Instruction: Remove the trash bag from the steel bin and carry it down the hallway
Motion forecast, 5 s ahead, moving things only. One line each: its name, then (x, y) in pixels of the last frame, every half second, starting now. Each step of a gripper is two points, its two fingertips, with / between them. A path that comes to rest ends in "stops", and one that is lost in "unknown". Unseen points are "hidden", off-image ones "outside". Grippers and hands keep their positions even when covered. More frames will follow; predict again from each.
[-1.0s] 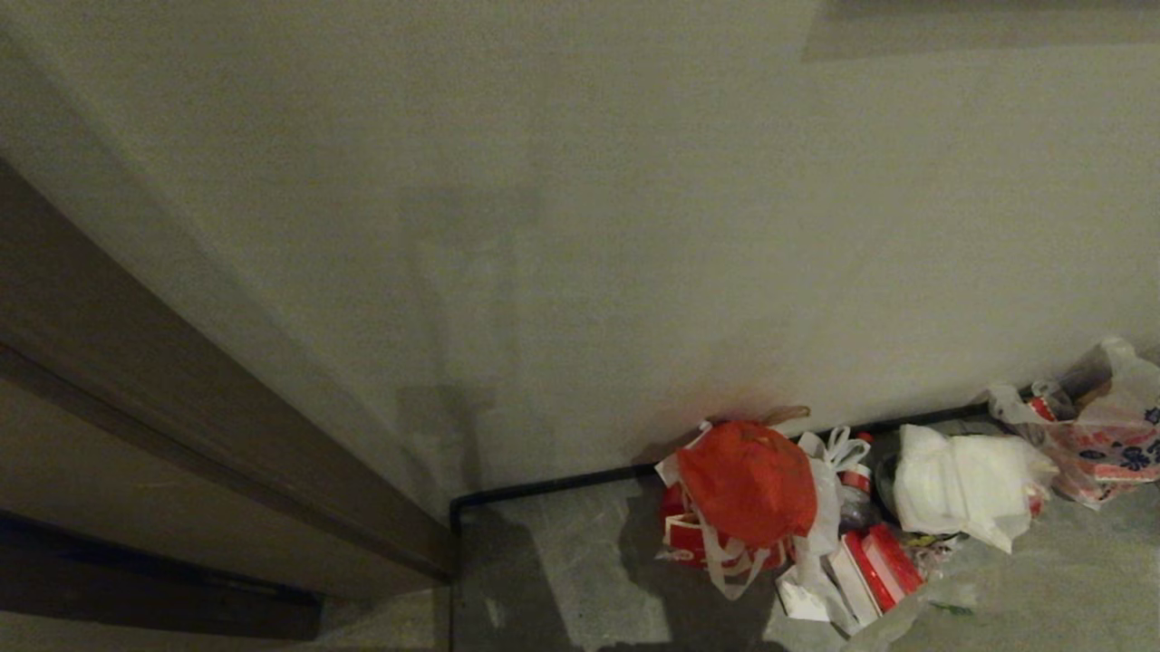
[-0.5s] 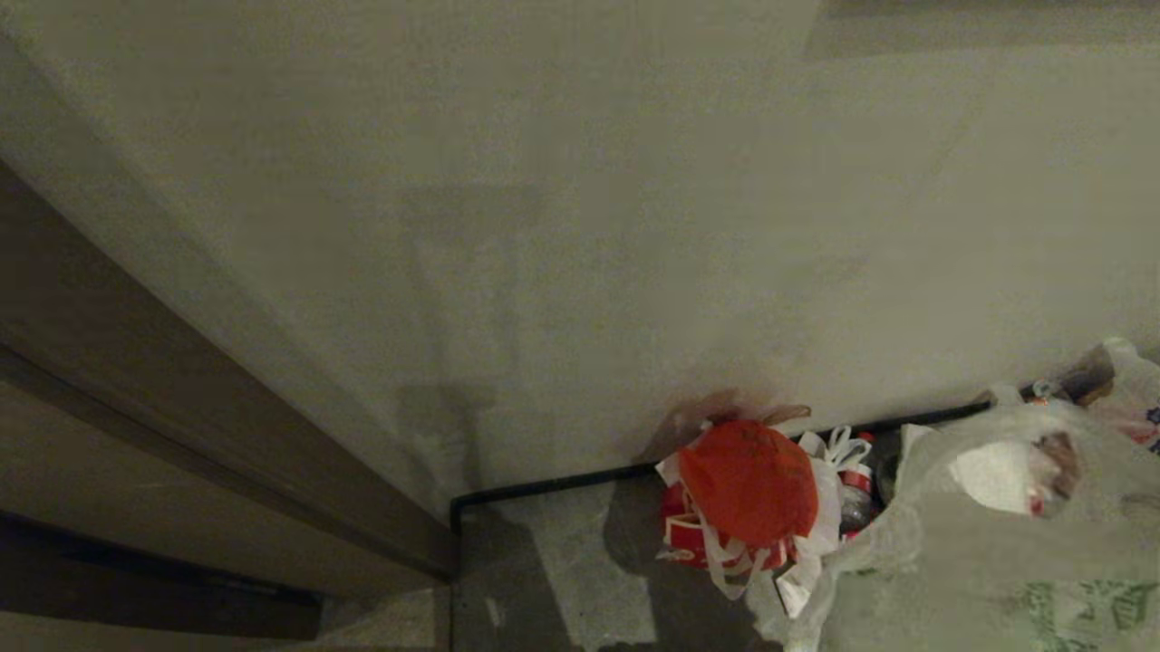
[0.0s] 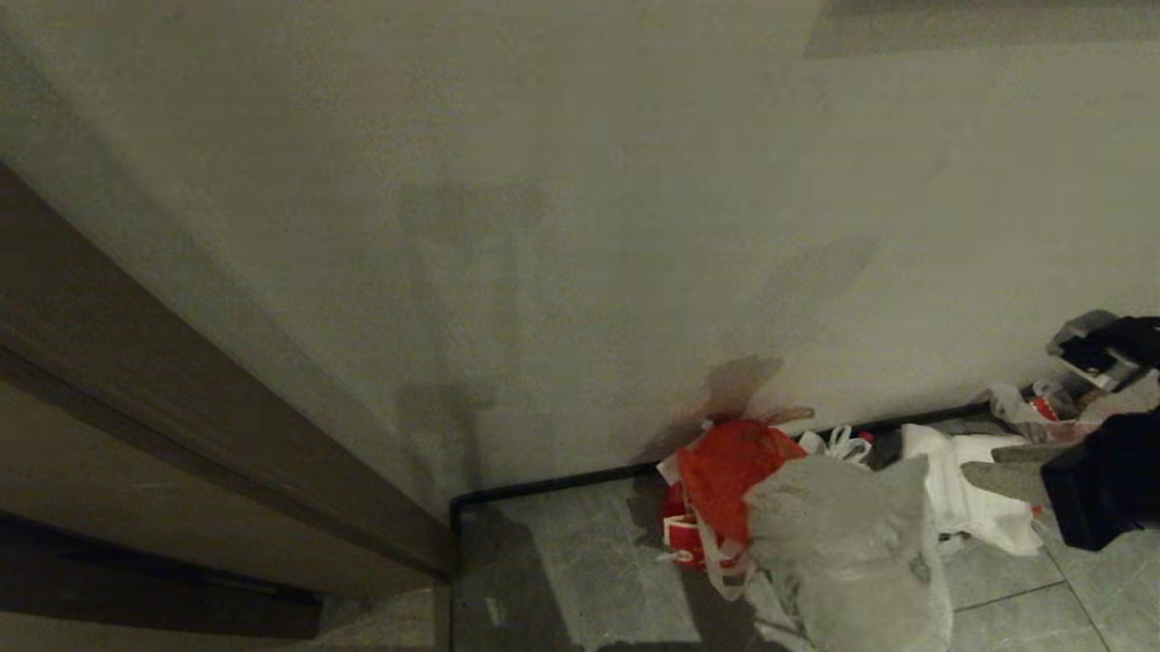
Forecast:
translucent white trash bag with green print: (852, 561) (852, 605) (852, 619) (852, 619) (852, 619) (852, 619) (852, 619) (851, 620) (847, 624) (841, 635) (836, 645)
robot's right gripper: (961, 473)/(988, 457) (955, 472)/(1019, 444) (1142, 570)/(1145, 570) outside outside outside stops

